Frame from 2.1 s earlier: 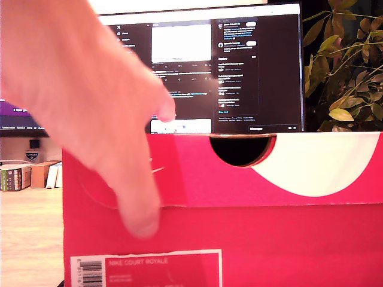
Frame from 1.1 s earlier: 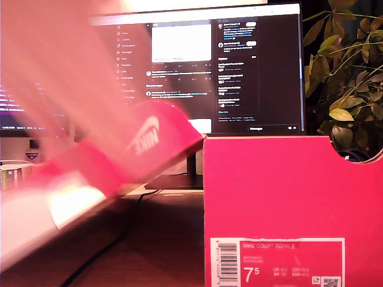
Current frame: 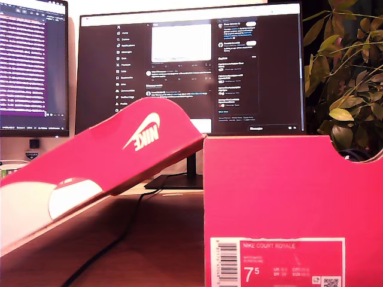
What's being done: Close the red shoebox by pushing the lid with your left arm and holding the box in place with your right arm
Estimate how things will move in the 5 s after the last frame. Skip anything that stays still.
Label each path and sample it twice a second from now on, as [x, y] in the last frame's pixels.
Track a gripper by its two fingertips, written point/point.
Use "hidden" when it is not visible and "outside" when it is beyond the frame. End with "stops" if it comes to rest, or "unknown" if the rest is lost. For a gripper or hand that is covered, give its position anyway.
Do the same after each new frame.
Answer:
red Nike shoebox with hinged lid: [242, 200] [242, 200] [242, 200] [242, 200] [242, 200] [242, 200] [239, 192] [233, 177] [236, 175] [225, 175] [217, 181]
right gripper: outside outside outside outside outside outside outside outside [356, 187]/[366, 190] [332, 180]/[342, 184] [308, 167]/[319, 172]

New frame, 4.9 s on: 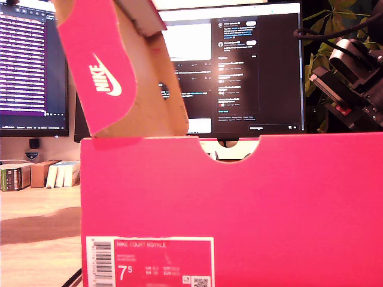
red Nike shoebox with hinged lid: [220, 182] [202, 172] [225, 188] [221, 208] stops
right gripper: [306, 169]/[317, 173] [316, 160]/[326, 165] [324, 136]/[333, 141] [299, 127]/[307, 131] [281, 127]/[290, 131] outside outside outside outside outside outside

